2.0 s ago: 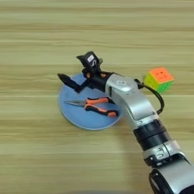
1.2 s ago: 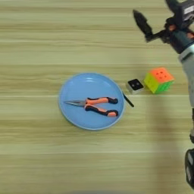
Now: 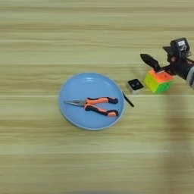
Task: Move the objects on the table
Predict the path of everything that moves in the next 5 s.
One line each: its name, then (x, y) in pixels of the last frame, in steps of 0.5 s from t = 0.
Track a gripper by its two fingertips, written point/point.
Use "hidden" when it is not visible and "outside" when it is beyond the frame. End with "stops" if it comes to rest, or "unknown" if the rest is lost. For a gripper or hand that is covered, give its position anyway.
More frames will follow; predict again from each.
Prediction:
colorful puzzle cube: (159, 80) (159, 80) (159, 80) (153, 72) (135, 56) (117, 59) (97, 74) (92, 79) (91, 81) (90, 83) (90, 83)
black robot gripper: (141, 54)/(163, 47) (142, 70)/(163, 63) (146, 79)/(167, 72) (140, 73)/(159, 66) (122, 60)/(141, 51) (104, 64)/(122, 53) (85, 80)/(100, 68) (80, 85)/(94, 70) (78, 86)/(92, 70) (76, 86)/(91, 68) (78, 75)/(94, 57)

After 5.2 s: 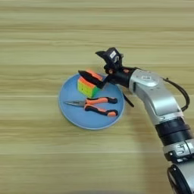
small black-topped earring box: hidden (135, 86) (135, 86) (135, 86) (135, 86) (136, 85) (134, 81) (131, 75) (128, 69) (119, 76) (105, 92)
black robot gripper: (78, 71)/(95, 53) (101, 54)/(121, 38) (125, 67)/(145, 54) (127, 80)/(147, 67) (126, 85)/(146, 72) (128, 87)/(144, 76) (126, 84)/(141, 74) (124, 78)/(138, 68) (121, 72)/(134, 62) (112, 81)/(124, 69) (99, 99)/(108, 84)

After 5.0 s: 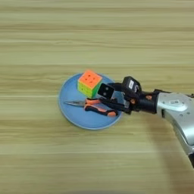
blue plate: (92, 101) (92, 101) (92, 102) (94, 104) (95, 106) (95, 106) (95, 106) (95, 106) (95, 106) (94, 107) (87, 110)
orange and black pliers: (93, 105) (93, 105) (94, 106) (95, 109) (96, 111) (96, 111) (96, 111) (96, 111) (96, 111) (94, 112) (88, 115)
colorful puzzle cube: (90, 83) (90, 83) (90, 84) (93, 86) (94, 86) (92, 88) (92, 88) (92, 88) (92, 88) (91, 88) (85, 91)
small black-topped earring box: (105, 92) (95, 108) (90, 114) (89, 118) (89, 121) (89, 121) (89, 121) (89, 121) (89, 121) (87, 122) (79, 125)
black robot gripper: (99, 99)/(108, 84) (90, 116)/(95, 99) (86, 122)/(90, 105) (84, 125)/(88, 102) (80, 122)/(85, 91) (85, 93)/(95, 63) (113, 65)/(130, 43) (127, 67)/(146, 47) (123, 77)/(140, 57) (117, 86)/(132, 64) (113, 92)/(125, 69)

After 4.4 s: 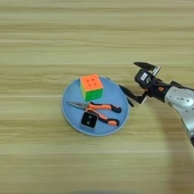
blue plate: (95, 106) (88, 109) (82, 113) (78, 115) stops
orange and black pliers: (96, 111) (89, 115) (82, 118) (79, 120) stops
colorful puzzle cube: (92, 88) (86, 91) (80, 94) (77, 95) stops
small black-topped earring box: (89, 121) (81, 125) (72, 128) (68, 130) stops
black robot gripper: (118, 84)/(134, 63) (114, 91)/(126, 68) (110, 98)/(119, 73) (108, 98)/(118, 73) (114, 86)/(129, 65) (108, 83)/(125, 69) (109, 92)/(126, 78) (111, 90)/(123, 80) (113, 88)/(120, 82) (115, 86)/(117, 84) (114, 85)/(116, 83)

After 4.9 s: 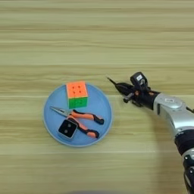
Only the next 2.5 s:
thin black pen: (122, 90) (117, 86) (111, 81) (105, 87) (98, 99) (90, 111)
black robot gripper: (115, 86)/(117, 84) (109, 81)/(111, 79) (103, 77)/(105, 75) (97, 83)/(98, 80) (90, 96)/(91, 93) (83, 109)/(84, 106)

